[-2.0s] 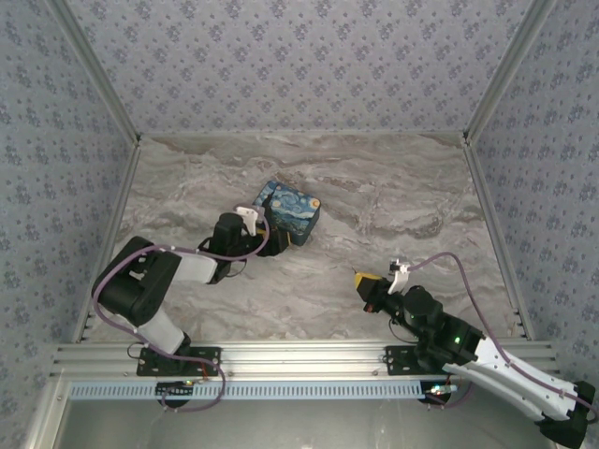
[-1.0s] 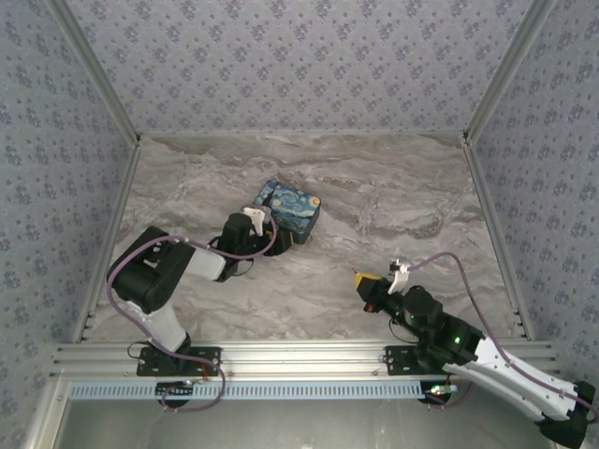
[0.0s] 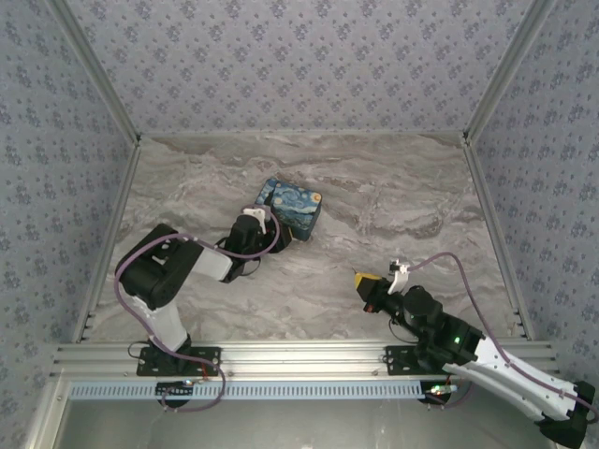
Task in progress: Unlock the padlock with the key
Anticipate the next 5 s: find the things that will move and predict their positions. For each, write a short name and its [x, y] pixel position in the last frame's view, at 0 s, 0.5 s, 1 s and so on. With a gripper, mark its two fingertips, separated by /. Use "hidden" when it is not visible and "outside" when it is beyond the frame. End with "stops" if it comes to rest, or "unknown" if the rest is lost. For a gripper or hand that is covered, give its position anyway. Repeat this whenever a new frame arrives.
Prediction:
Starry Night tin box: [289, 209] [290, 207] [291, 207] [290, 210] [286, 218] [283, 223] stops
small metal key: [356, 272] [356, 272] [356, 272] [345, 274] [323, 273] [301, 266] [295, 254] [295, 253] [292, 251] [290, 249] [288, 247]
robot's left gripper: [279, 234]/[289, 232] [283, 232]/[290, 230] [285, 234]/[291, 232] [287, 235]/[291, 233] [286, 240]/[289, 238] [283, 245]/[286, 243] stops
robot's right gripper: [356, 277]/[357, 277] [356, 277]/[357, 277] [356, 277]/[357, 277] [347, 277]/[347, 277] [324, 276]/[325, 276] [303, 267]/[303, 267] [296, 256]/[296, 256] [298, 254]/[298, 254] [296, 252]/[296, 252] [294, 252]/[294, 252] [290, 248]/[290, 247]

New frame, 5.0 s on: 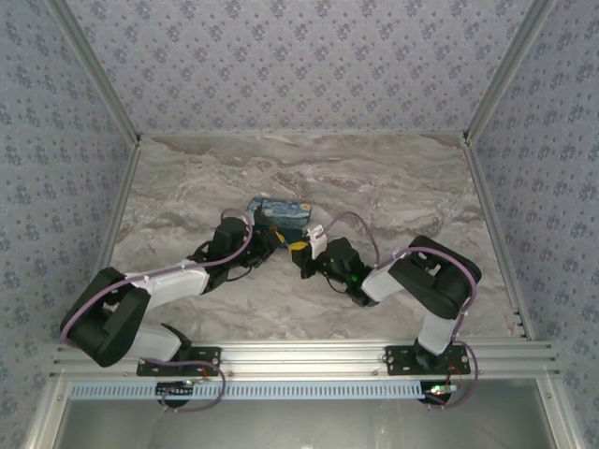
Starry Night tin box: [279, 222] [284, 222] [289, 223] [282, 231] [279, 235] [279, 232] [281, 231] [284, 230] stops
small blue padlock: [282, 244] [286, 247] [290, 250] [284, 258] [279, 262] [279, 260] [281, 260] [283, 259] stops
small metal key: [288, 247] [292, 249] [295, 252] [290, 263] [285, 268] [285, 267] [286, 266] [288, 265] hidden hidden hidden
robot's left gripper: [279, 243]/[282, 241] [280, 243]/[282, 240] [286, 251]/[294, 243] [274, 263]/[286, 251] [272, 260]/[281, 249] [274, 263]/[282, 254] [280, 260]/[284, 255] [283, 256]/[284, 256] [282, 260]/[283, 259] [288, 257]/[288, 256] [288, 256]/[289, 255]
robot's right gripper: [290, 248]/[290, 247] [288, 246]/[288, 246] [295, 253]/[295, 253] [291, 265]/[292, 265] [287, 269]/[288, 269] [285, 266]/[285, 266] [286, 265]/[287, 265] [287, 264]/[290, 265] [302, 264]/[317, 259] [308, 277]/[325, 255] [303, 278]/[312, 258]

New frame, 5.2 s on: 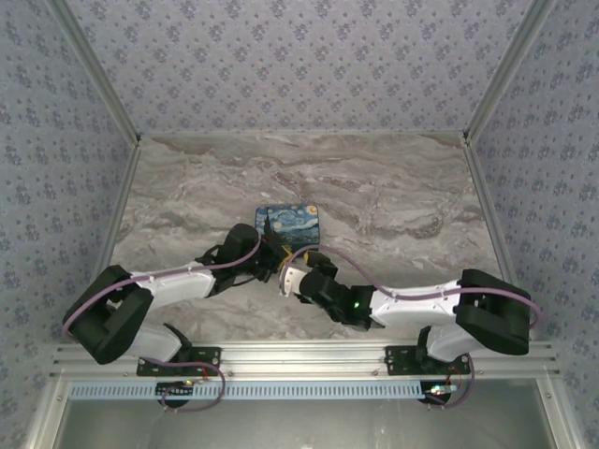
robot's left gripper: [288, 257]/[289, 256] [289, 258]/[289, 257] [289, 256]/[289, 255] [289, 254]/[290, 253] [288, 253]/[288, 252] [284, 258]/[288, 251] [268, 257]/[279, 242] [243, 258]/[259, 243] [231, 247]/[254, 229] [246, 247]/[269, 232] [247, 254]/[267, 237]
robot's right gripper: [299, 275]/[307, 256] [295, 266]/[301, 251] [293, 260]/[295, 256] [294, 258]/[294, 257] [292, 256]/[293, 256] [292, 259]/[292, 258] [296, 265]/[297, 265] [302, 271]/[302, 271] [307, 264]/[321, 267] [300, 262]/[319, 262] [287, 259]/[303, 258]

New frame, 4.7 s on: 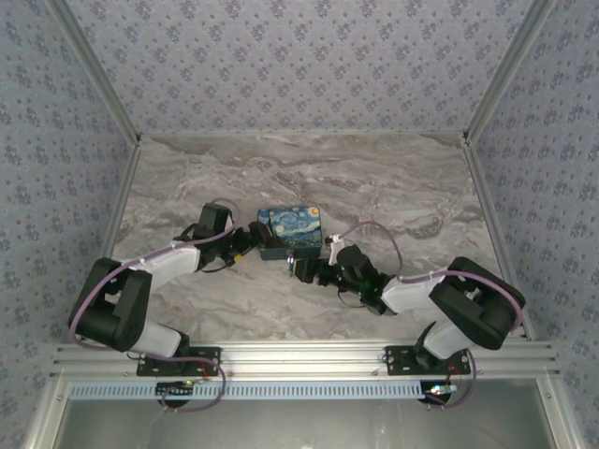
small blue padlock: [292, 265] hidden hidden [285, 263] [286, 263] [286, 264] [290, 263] [299, 256] [319, 267] [332, 275] [334, 297]
small metal key: [292, 274] hidden hidden hidden [281, 270] [281, 270] [285, 269] [294, 262] [315, 273] [328, 282] [331, 304]
robot's left gripper: [246, 253]/[268, 236] [246, 254]/[267, 237] [247, 254]/[267, 238] [248, 255]/[268, 238] [248, 255]/[268, 238] [247, 255]/[267, 238] [247, 255]/[267, 238] [247, 255]/[267, 238] [244, 254]/[266, 237] [231, 241]/[254, 226] [217, 241]/[243, 228]
robot's right gripper: [295, 264]/[313, 263] [284, 260]/[300, 258] [279, 260]/[293, 259] [281, 258]/[292, 257] [286, 260]/[292, 260] [292, 260]/[292, 260] [295, 258]/[296, 258] [304, 251]/[304, 251] [320, 261]/[321, 261] [336, 271]/[337, 271] [337, 291]/[337, 291]

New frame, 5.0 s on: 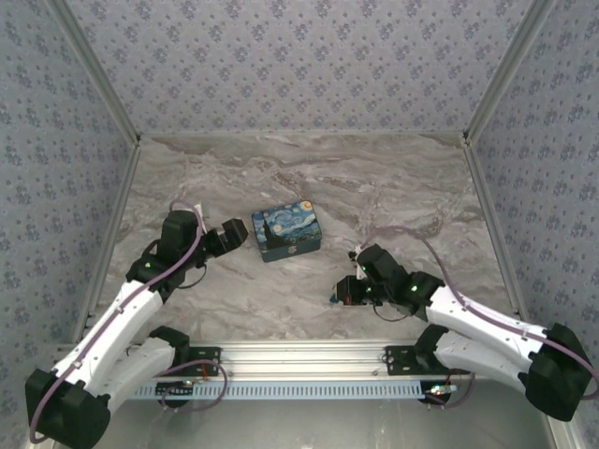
robot's left gripper: [217, 241]/[243, 228] [218, 242]/[244, 230] [217, 243]/[243, 230] [217, 244]/[243, 231] [211, 240]/[237, 226] [198, 229]/[227, 219] [187, 225]/[220, 220] [185, 224]/[219, 222] [168, 228]/[204, 225] [160, 235]/[194, 230] [160, 223]/[192, 217]
robot's right gripper: [337, 291]/[338, 291] [336, 298]/[337, 298] [329, 294]/[330, 295] [330, 290]/[334, 291] [342, 269]/[351, 271] [371, 244]/[400, 248] [399, 231]/[434, 233] [402, 225]/[435, 228] [397, 212]/[428, 212] stops

